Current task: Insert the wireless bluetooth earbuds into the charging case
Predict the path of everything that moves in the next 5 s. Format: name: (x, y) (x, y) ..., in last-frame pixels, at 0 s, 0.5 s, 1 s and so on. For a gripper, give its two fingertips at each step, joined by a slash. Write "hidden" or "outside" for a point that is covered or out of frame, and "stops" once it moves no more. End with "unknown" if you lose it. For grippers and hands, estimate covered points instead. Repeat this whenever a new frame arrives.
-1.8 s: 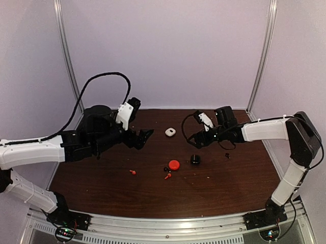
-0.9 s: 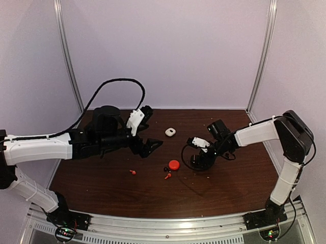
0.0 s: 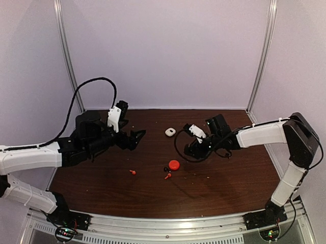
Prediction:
black charging case: (189, 150) (184, 134) (179, 118) (174, 124) (173, 126) (172, 129) (170, 133) (166, 136) (160, 135) (163, 145) (178, 173)
robot's left gripper: (128, 121)/(145, 131) (135, 120)/(150, 134) (155, 121)/(167, 135) (162, 124)/(172, 138) (167, 127)/(175, 143) (165, 127)/(172, 140) (167, 127)/(174, 140) (166, 130)/(172, 142) (160, 128)/(166, 139) (152, 128)/(155, 141) (153, 137)/(153, 146)
robot's right gripper: (185, 152)/(191, 146) (181, 118)/(184, 120) (177, 113)/(176, 118) (172, 120)/(171, 125) (170, 122)/(170, 127) (169, 127)/(168, 131) (169, 131)/(167, 137) (168, 133)/(166, 138) (169, 132)/(167, 137) (181, 124)/(179, 117) (174, 134)/(181, 114)

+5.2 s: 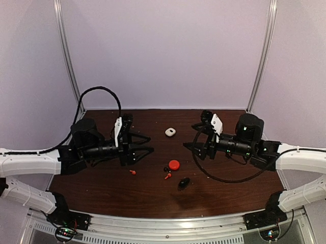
black charging case: (184, 184) (187, 184) (188, 185) (188, 185) (188, 184) (182, 182) (172, 180) (169, 181) (165, 183) stops
robot's left gripper: (150, 139)/(153, 149) (145, 149)/(151, 160) (143, 147)/(151, 160) (141, 146)/(148, 161) (136, 142)/(145, 156) (134, 144)/(141, 162) (151, 166)/(151, 190) (162, 174)/(160, 193) (167, 178)/(164, 192) (167, 182)/(166, 191) (167, 181)/(165, 189)
robot's right gripper: (183, 145)/(191, 128) (188, 165)/(198, 156) (186, 178)/(197, 169) (187, 189)/(196, 177) (188, 190)/(193, 181) (181, 185)/(183, 177) (176, 187)/(175, 181) (174, 189)/(169, 184) (171, 190)/(166, 185) (171, 192)/(166, 188) (173, 186)/(166, 179)

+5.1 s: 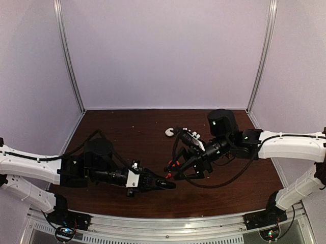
black charging case: (166, 184) (162, 165) (163, 165) (163, 164) (163, 163) (162, 162) (161, 160) stops
robot's left gripper: (165, 179)/(164, 188) (160, 162)/(160, 170) (162, 164)/(162, 171) (163, 164)/(163, 170) (163, 162)/(163, 170) (163, 161)/(164, 168) (162, 159)/(162, 166) (160, 157)/(161, 165) (159, 156)/(160, 165) stops
robot's right gripper: (174, 178)/(168, 169) (177, 171)/(174, 155) (169, 170)/(168, 157) (167, 171)/(167, 165) (167, 170)/(167, 164) (166, 169)/(165, 162) (164, 167)/(164, 161) stops

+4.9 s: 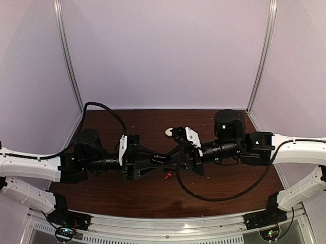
black charging case: (160, 159) (160, 158) (159, 158) (159, 158) (158, 156) (157, 157) (152, 149) (155, 155) stops
robot's left gripper: (159, 154)/(161, 165) (160, 157)/(160, 164) (158, 157)/(159, 164) (158, 158)/(159, 165) (158, 158)/(158, 165) (156, 158)/(157, 165) (151, 152)/(152, 157) (154, 157)/(155, 162) stops
robot's right gripper: (164, 166)/(164, 160) (164, 166)/(164, 160) (170, 167)/(170, 150) (163, 163)/(163, 148) (163, 151)/(165, 139) (165, 144)/(167, 133) (185, 127)/(190, 121) (167, 145)/(169, 133) (156, 157)/(157, 143) (156, 154)/(159, 141) (157, 152)/(159, 136)

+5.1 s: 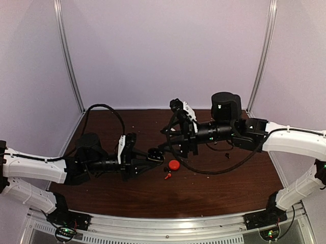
black charging case: (155, 156) (155, 153) (155, 153) (155, 153) (155, 153) (155, 153) (154, 153) (153, 153) (153, 153) (151, 152) (148, 141)
black earbud: (228, 156) (228, 156) (226, 156) (223, 158) (217, 160) (204, 166) (201, 167) (201, 168) (201, 167) (199, 161) (185, 131)
robot's left gripper: (155, 158)/(156, 164) (154, 156)/(155, 161) (154, 156)/(155, 161) (154, 156)/(155, 161) (154, 156)/(155, 161) (154, 155)/(155, 161) (153, 155)/(154, 161) (153, 156)/(154, 161) (152, 156)/(153, 161) (151, 155)/(152, 161) (147, 144)/(149, 149)
robot's right gripper: (159, 146)/(162, 131) (206, 130)/(215, 128) (225, 148)/(233, 146) (223, 154)/(230, 153) (211, 158)/(214, 157) (196, 162)/(201, 161) (195, 165)/(199, 162) (198, 165)/(201, 163) (198, 166)/(201, 164) (195, 161)/(197, 159) (181, 124)/(183, 123)

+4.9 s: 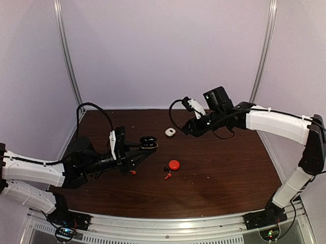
black charging case: (148, 143) (144, 130) (143, 128) (143, 132) (143, 133) (143, 133) (142, 133) (140, 134) (139, 135) stops
black earbud: (186, 134) (169, 111) (149, 122) hidden hidden hidden hidden hidden hidden hidden hidden
robot's left gripper: (148, 146)/(150, 151) (144, 134)/(147, 138) (144, 131)/(147, 136) (146, 134)/(149, 140) (146, 135)/(150, 141) (146, 135)/(150, 141) (146, 134)/(149, 140) (143, 135)/(146, 141) (141, 137)/(144, 143) (143, 141)/(146, 147) (143, 140)/(146, 146)
robot's right gripper: (183, 130)/(185, 129) (167, 105)/(168, 104) (147, 118)/(148, 116) (139, 127)/(141, 125) (139, 131)/(140, 129) (141, 127)/(143, 125) (140, 128)/(142, 126) (140, 129)/(142, 127) (136, 133)/(138, 130) (133, 141)/(135, 138) (135, 138)/(137, 135)

